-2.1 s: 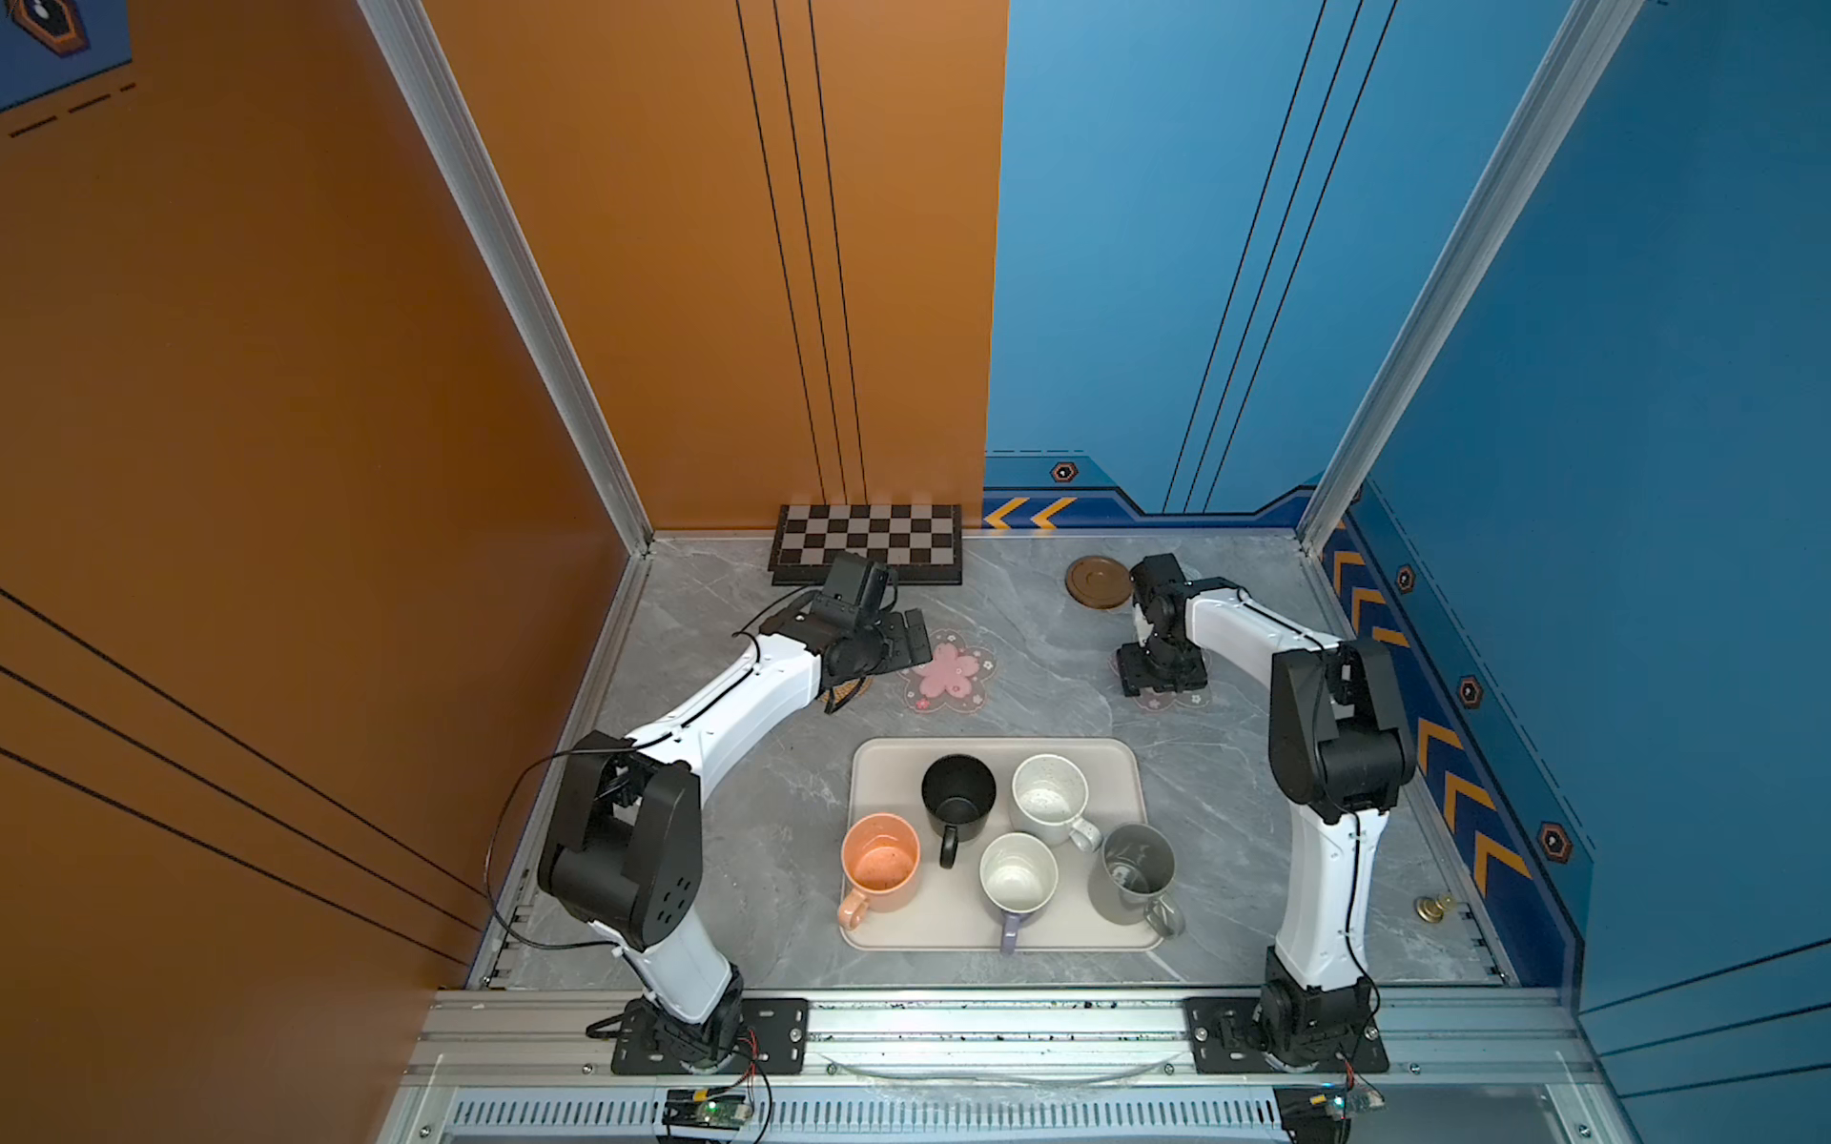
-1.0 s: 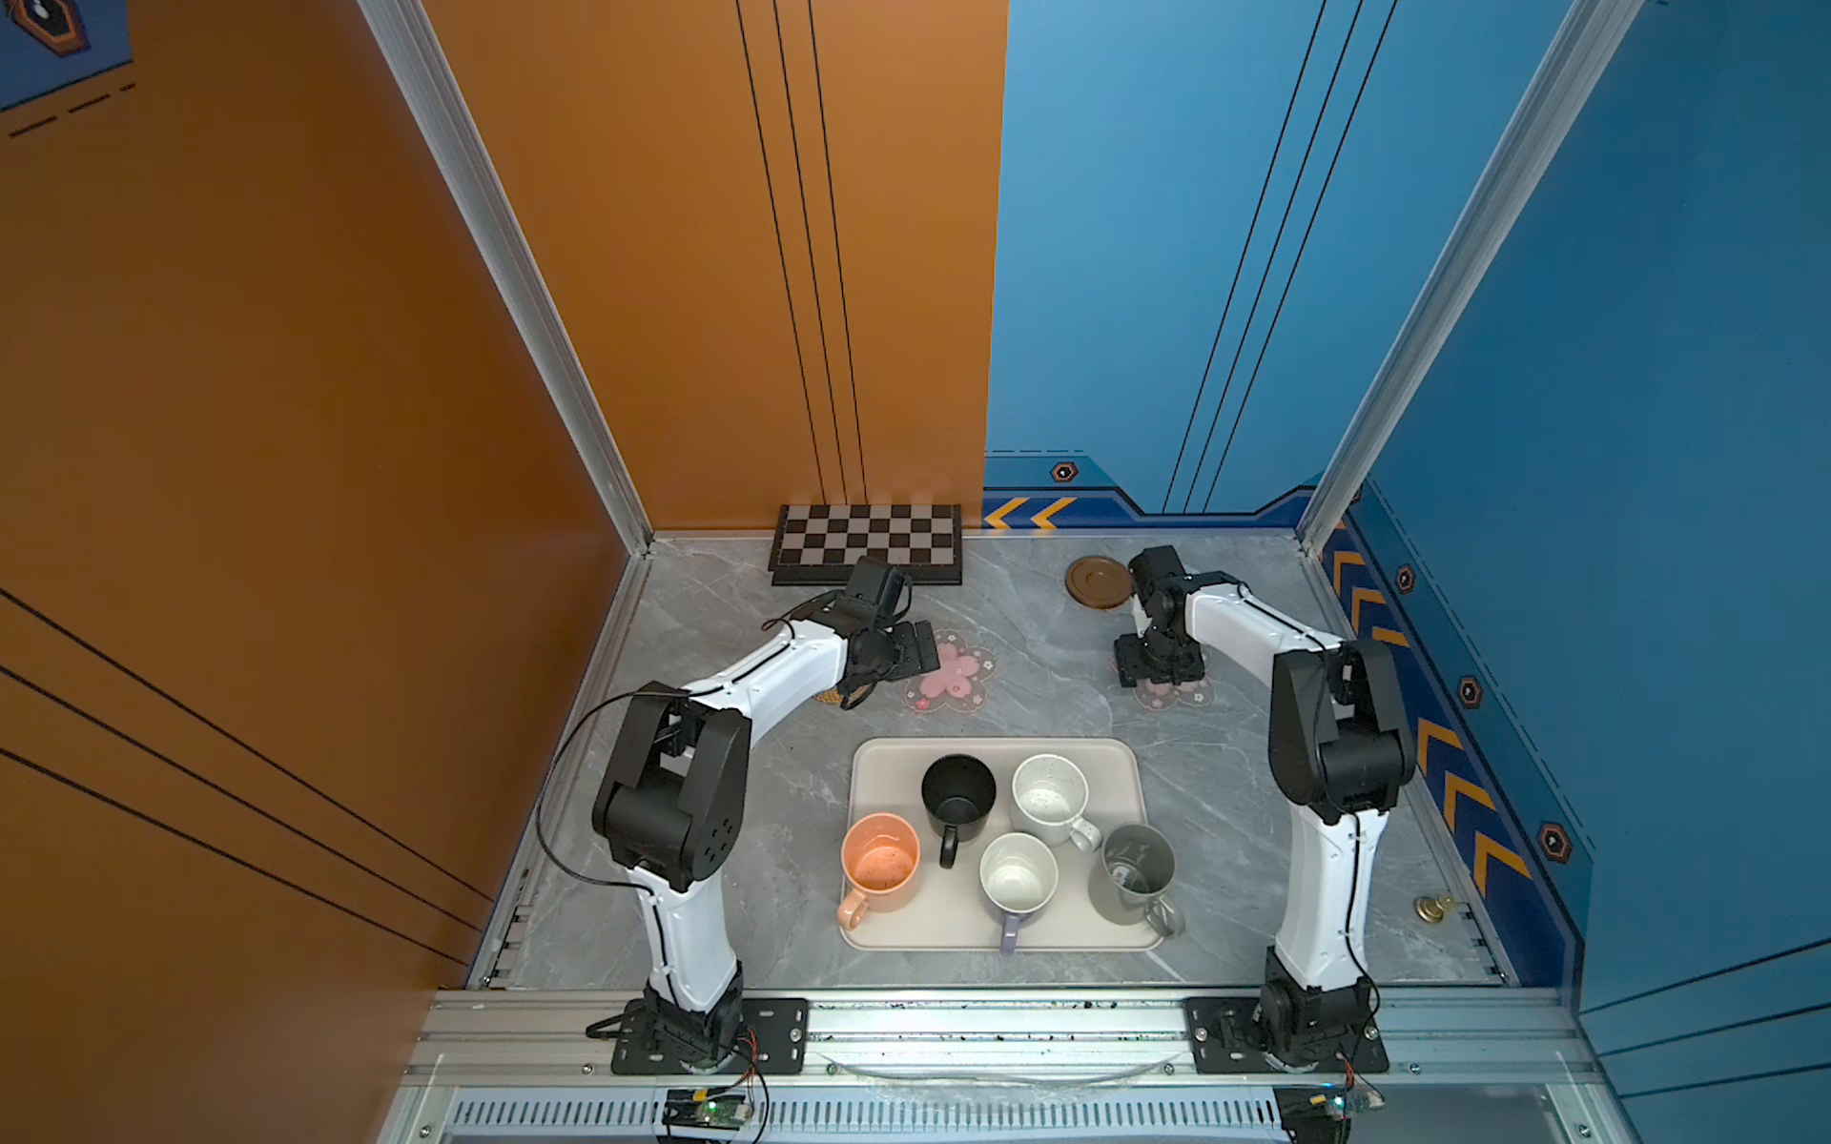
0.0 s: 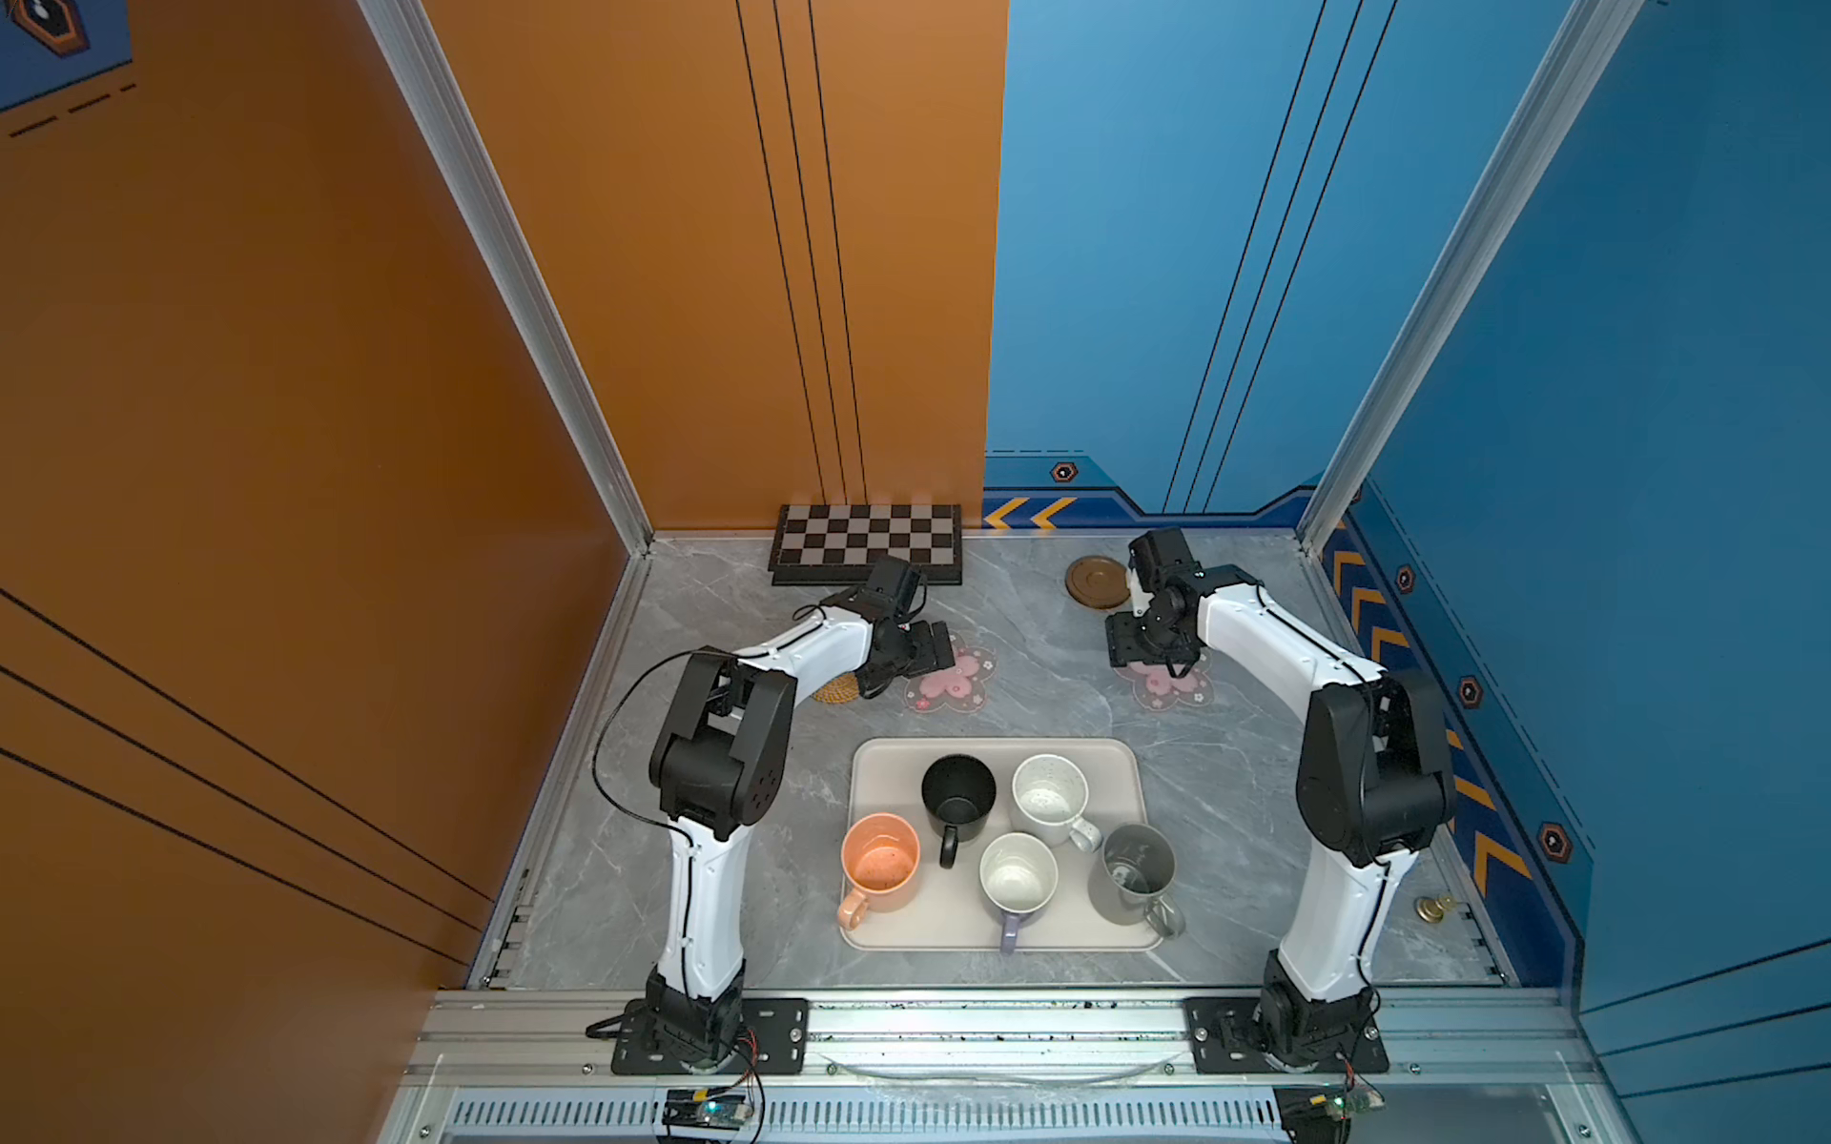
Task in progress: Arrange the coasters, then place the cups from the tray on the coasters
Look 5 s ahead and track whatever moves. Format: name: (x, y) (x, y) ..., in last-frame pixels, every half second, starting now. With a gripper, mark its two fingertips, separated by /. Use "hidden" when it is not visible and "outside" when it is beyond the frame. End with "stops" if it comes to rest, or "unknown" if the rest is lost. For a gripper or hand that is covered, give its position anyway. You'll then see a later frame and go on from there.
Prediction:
pink flower-shaped coaster: (950, 675) (961, 676) (973, 678) (1008, 678) (1032, 678) stops
robot's left gripper: (890, 675)/(948, 657) (901, 673)/(958, 655) (926, 672)/(981, 654) (964, 673)/(1018, 653) (984, 676)/(1036, 652) (987, 677)/(1036, 651) (926, 652)/(976, 623) (883, 660)/(936, 632) (853, 659)/(905, 628) stops
robot's right gripper: (1113, 654)/(1159, 652) (1114, 652)/(1161, 651) (1110, 655)/(1156, 654) (1104, 658)/(1149, 659) (1097, 665)/(1141, 668) (1076, 667)/(1120, 669) (1041, 664)/(1085, 663) (1002, 669)/(1045, 664) (993, 689)/(1035, 682) stops

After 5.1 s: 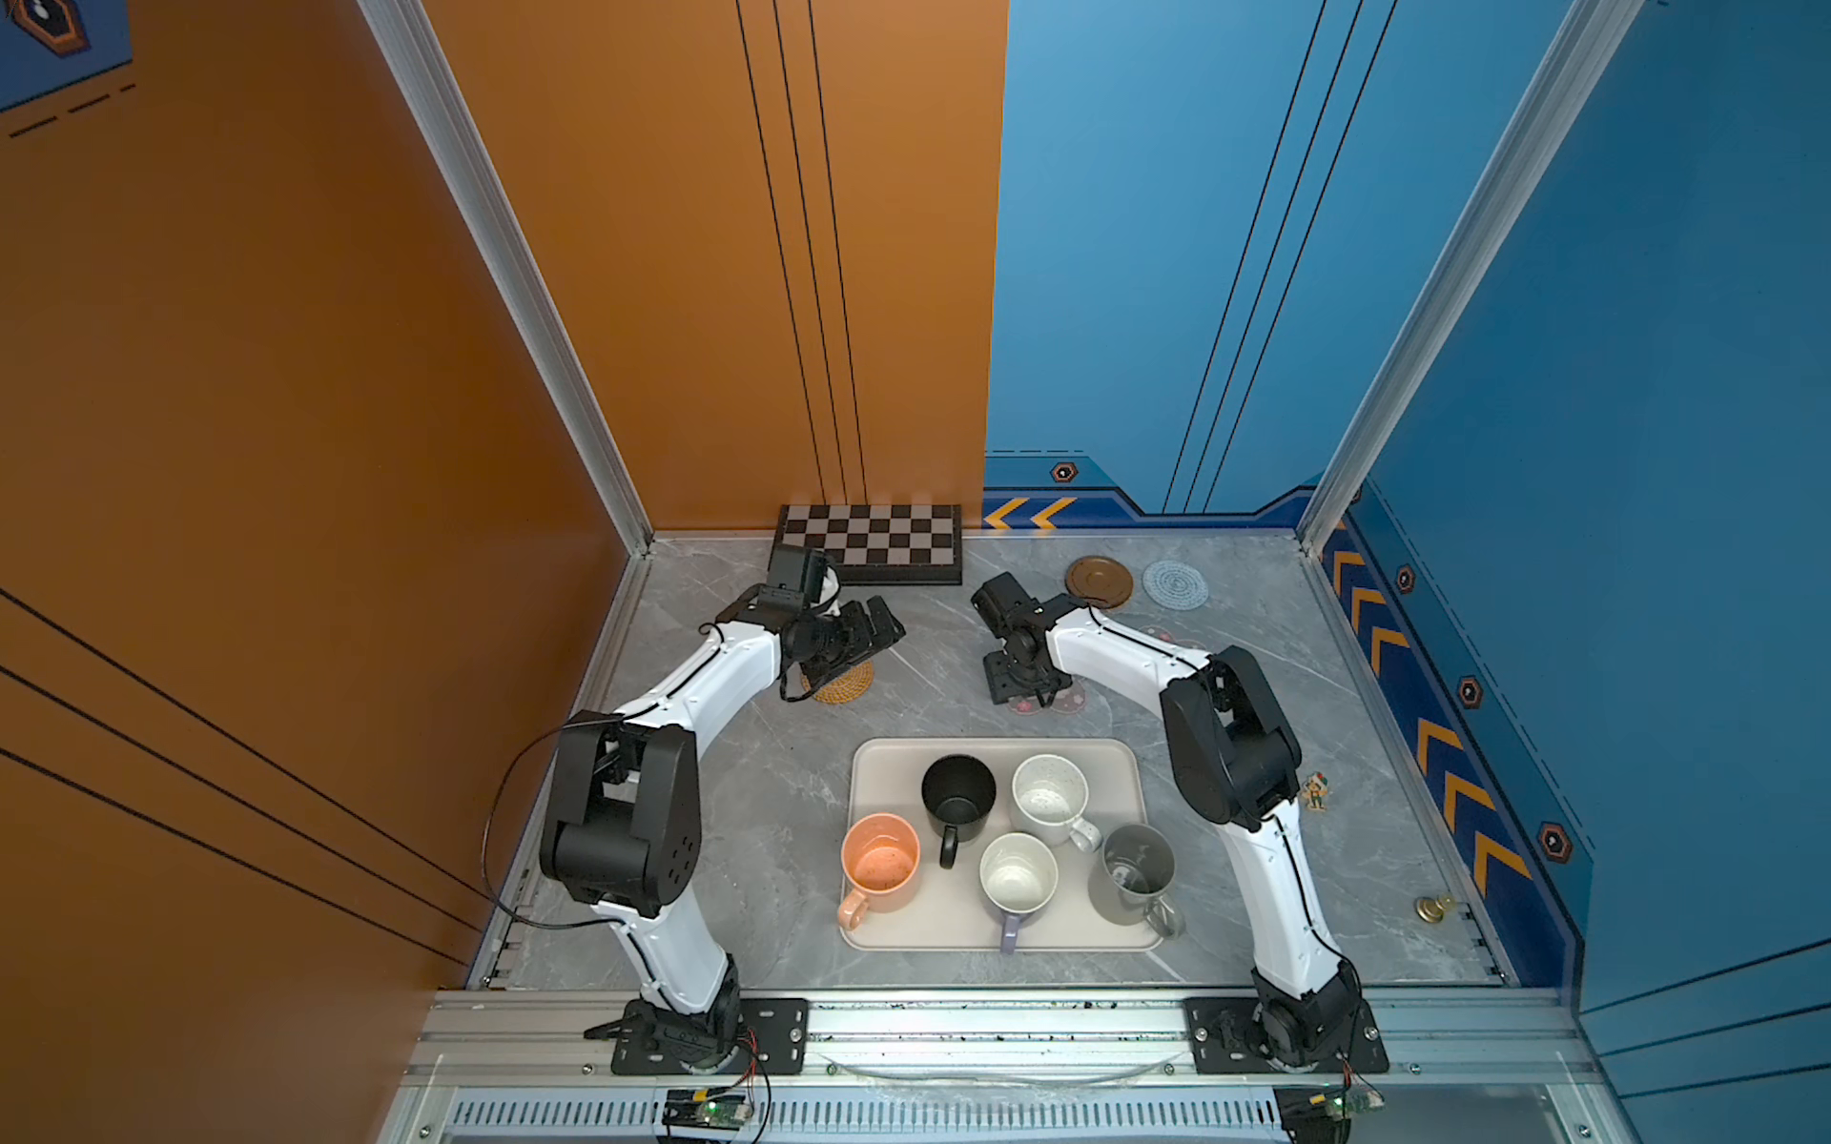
robot's left gripper: (850, 662)/(902, 631) (850, 664)/(902, 633) (851, 666)/(903, 635) (851, 669)/(906, 641) (851, 670)/(906, 643) (853, 672)/(909, 646) (853, 672)/(909, 646) (851, 671)/(907, 644) (828, 682)/(888, 657) (818, 666)/(856, 652) (808, 677)/(821, 671)
robot's right gripper: (1004, 688)/(1046, 679) (1013, 684)/(1053, 676) (1023, 676)/(1066, 672) (1069, 673)/(1111, 676) (1058, 670)/(1098, 676) (1057, 674)/(1096, 680) (1056, 675)/(1094, 680) (1052, 680)/(1091, 685) (1075, 675)/(1117, 681) (1086, 647)/(1129, 654) (1062, 639)/(1105, 644)

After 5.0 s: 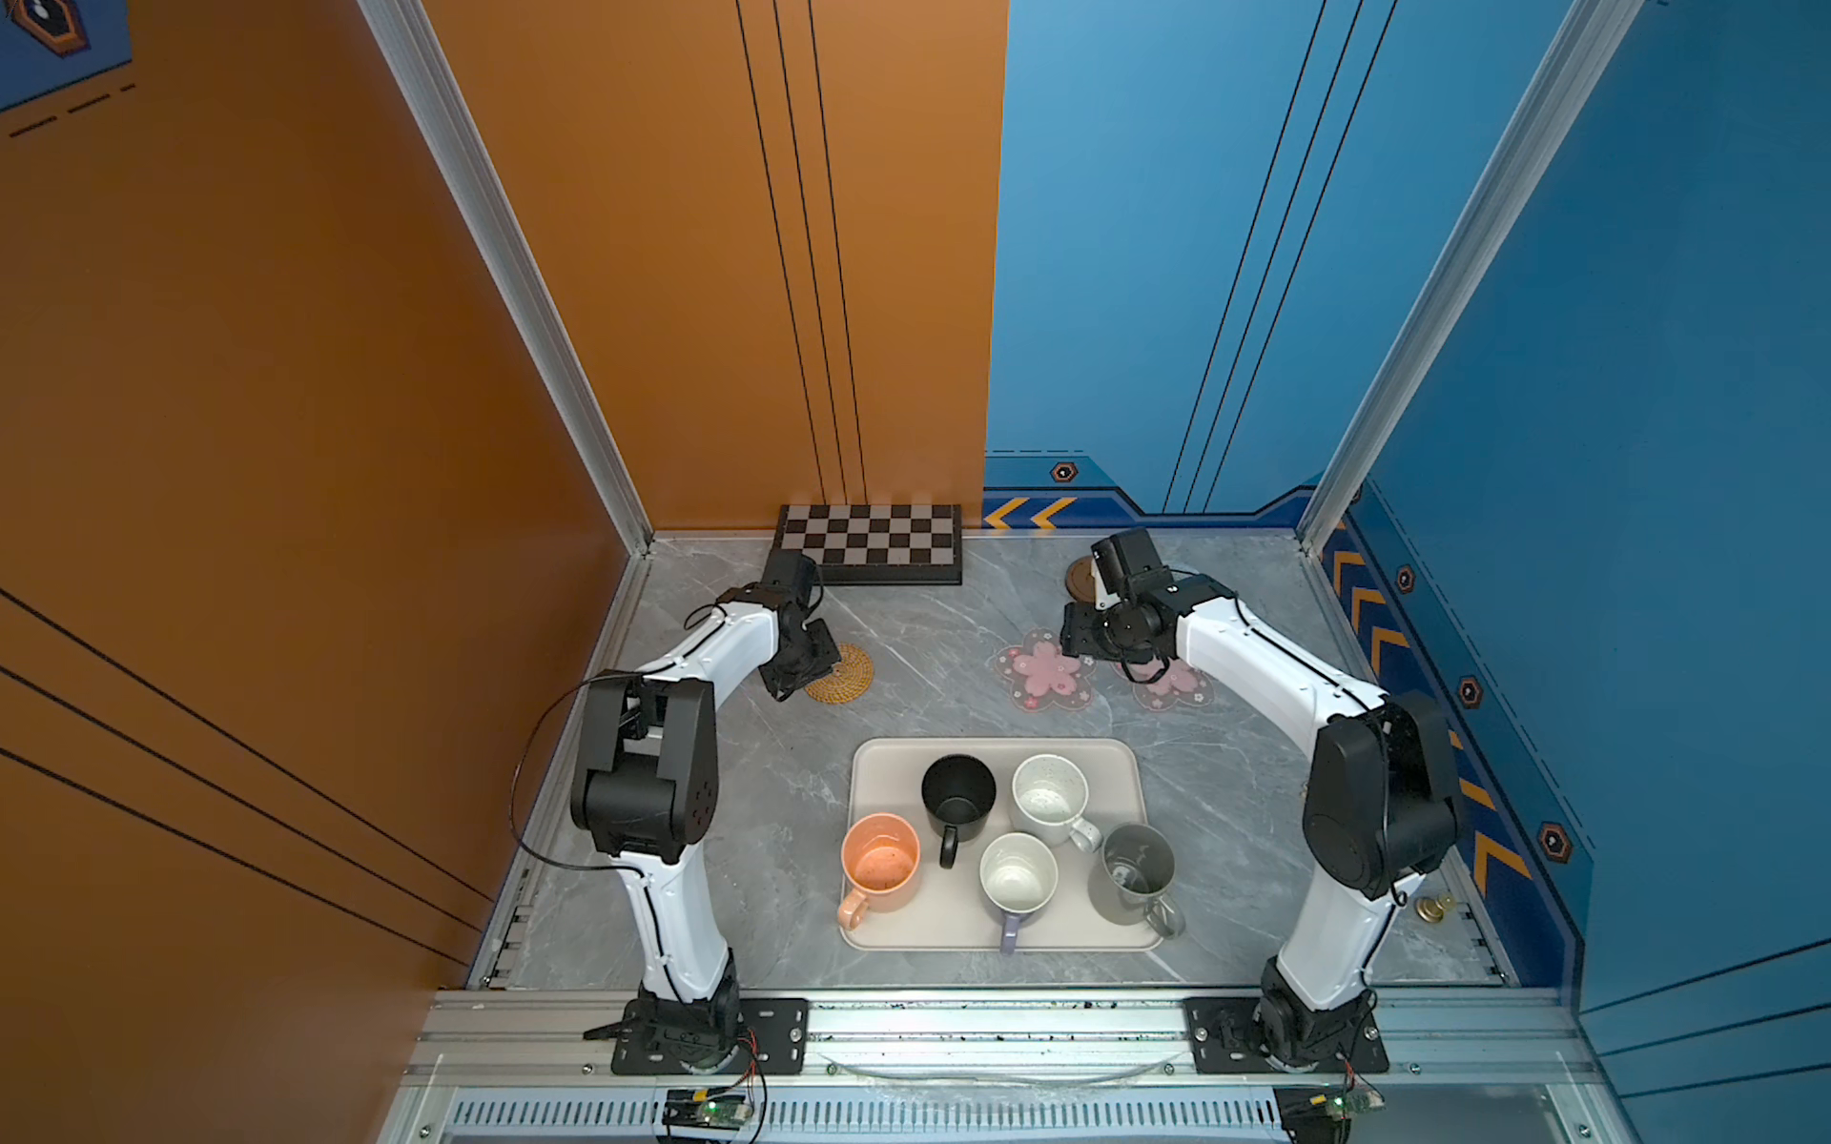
round tan woven coaster: (838, 675) (838, 675) (862, 663) (902, 649) (905, 648) (907, 646) (907, 646) (907, 646) (907, 646) (915, 645) (935, 641)
robot's left gripper: (808, 677)/(821, 671) (821, 673)/(823, 673) (853, 662)/(854, 661) (896, 650)/(896, 649) (874, 619)/(875, 618) (829, 633)/(830, 632) (785, 660)/(786, 659) (761, 676)/(762, 675) stops
robot's right gripper: (1062, 639)/(1105, 644) (1020, 647)/(1061, 649) (1007, 639)/(1048, 641) (989, 645)/(1030, 647) (964, 647)/(1001, 648) (939, 644)/(972, 645) (934, 650)/(940, 651) (914, 640)/(915, 641) (905, 653)/(906, 653) (910, 651)/(911, 651) (939, 646)/(940, 646)

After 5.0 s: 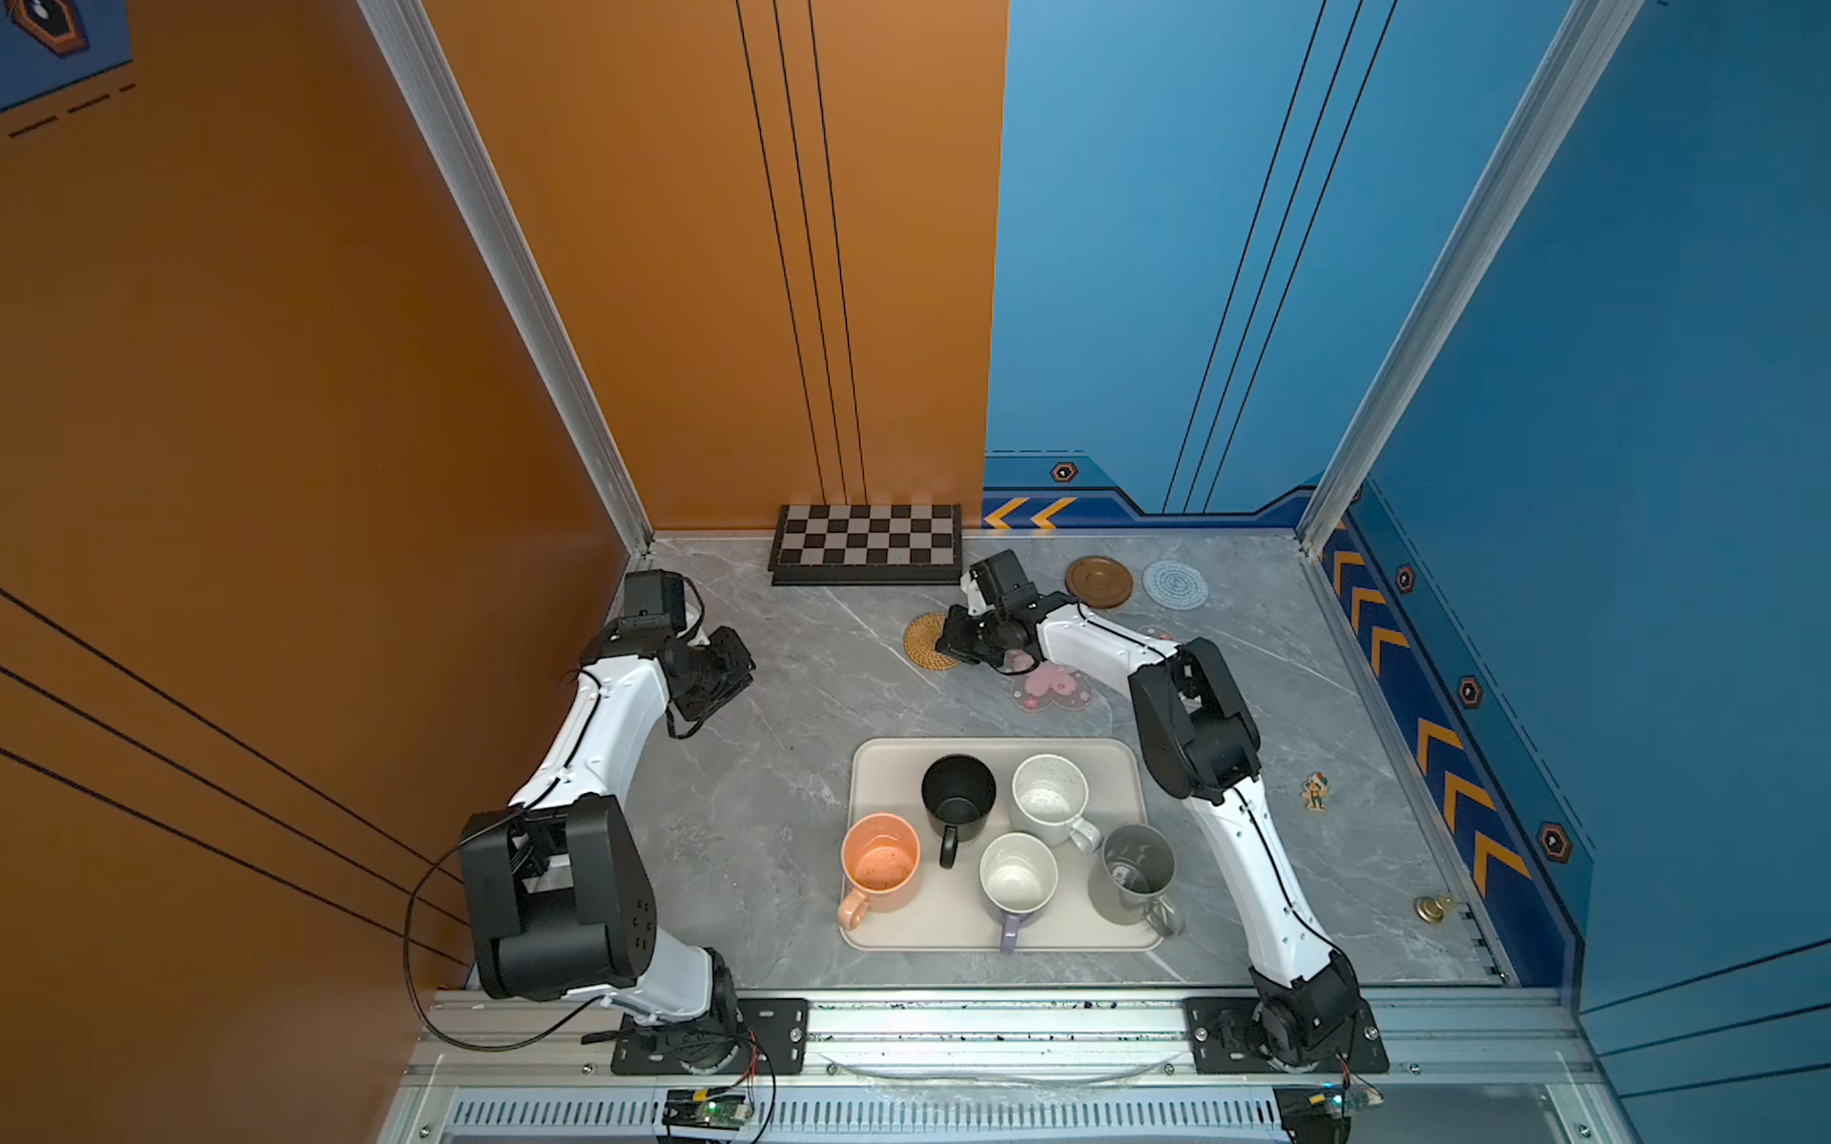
round tan woven coaster: (935, 641) (970, 629) (993, 621) (1004, 612) (999, 603) stops
robot's left gripper: (748, 678)/(749, 678) (756, 677)/(756, 676) (768, 675)/(768, 675) (775, 674)/(776, 674) (786, 668)/(787, 667) stops
robot's right gripper: (939, 646)/(940, 646) (973, 637)/(973, 637) (994, 627)/(995, 627) (1000, 615)/(1001, 616) (996, 604)/(997, 604) (1000, 597)/(1003, 598) (1000, 595)/(1015, 600) (1016, 594)/(1027, 597) stops

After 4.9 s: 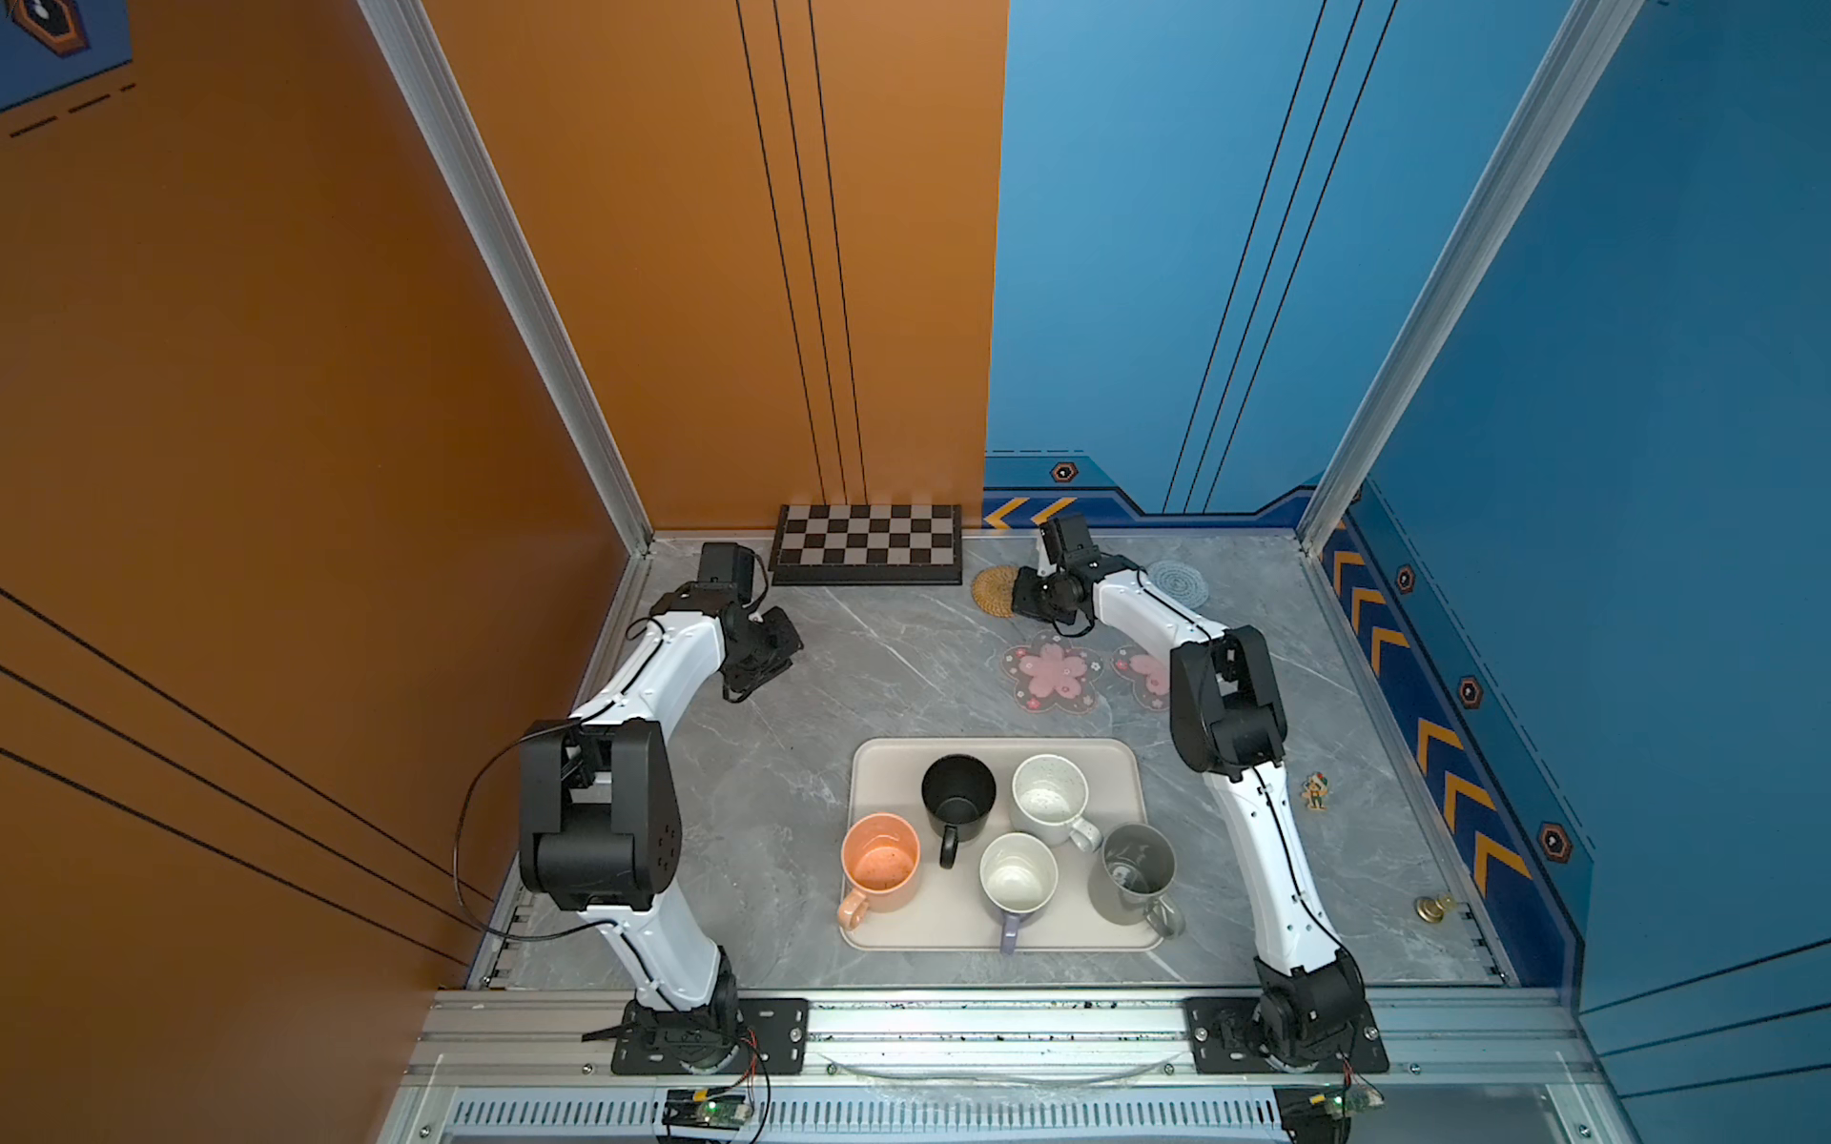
robot's left gripper: (790, 663)/(791, 662) (803, 657)/(804, 657) (805, 660)/(806, 660) (811, 665)/(812, 664) (809, 661)/(810, 660) (820, 653)/(821, 653) stops
robot's right gripper: (1017, 602)/(1022, 604) (1018, 596)/(1024, 598) (1016, 594)/(1027, 599) (1012, 584)/(1026, 591) (1026, 566)/(1041, 573) (1066, 626)/(1089, 631) (1076, 676)/(1103, 681) (1075, 688)/(1102, 693) (1064, 672)/(1089, 679) stops

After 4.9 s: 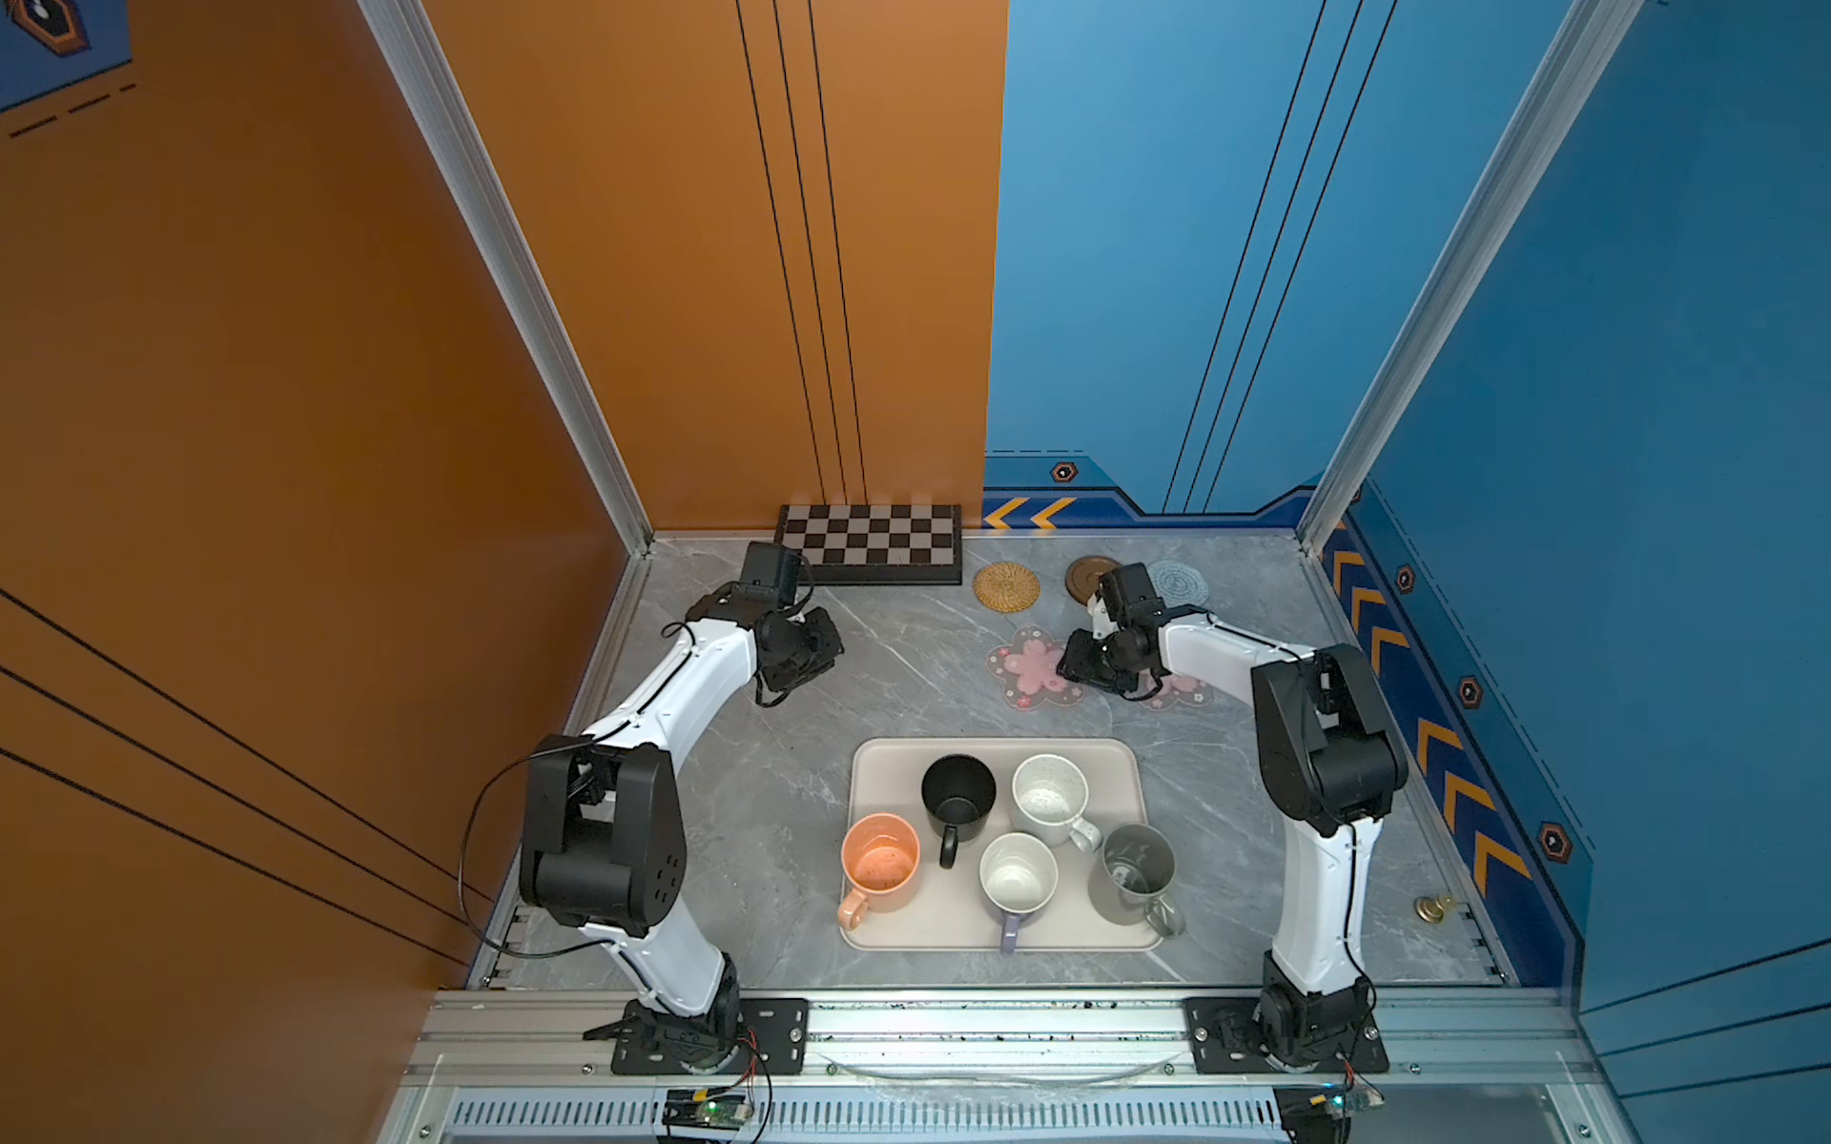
robot's left gripper: (829, 662)/(834, 659) (834, 664)/(841, 660) (829, 653)/(854, 642) (819, 688)/(847, 679) (821, 692)/(850, 683) (831, 698)/(859, 690) (838, 702)/(866, 694) (839, 707)/(867, 699) (843, 714)/(872, 706) (854, 722)/(883, 714) (856, 720)/(886, 713)
robot's right gripper: (1060, 671)/(1084, 678) (1080, 647)/(1111, 657) (1102, 622)/(1143, 634) (1134, 667)/(1185, 677) (1161, 731)/(1217, 738) (1167, 779)/(1219, 785) (1159, 841)/(1204, 845) (1155, 903)/(1199, 895) (1151, 927)/(1197, 913) (1133, 911)/(1179, 902) (1135, 920)/(1173, 912)

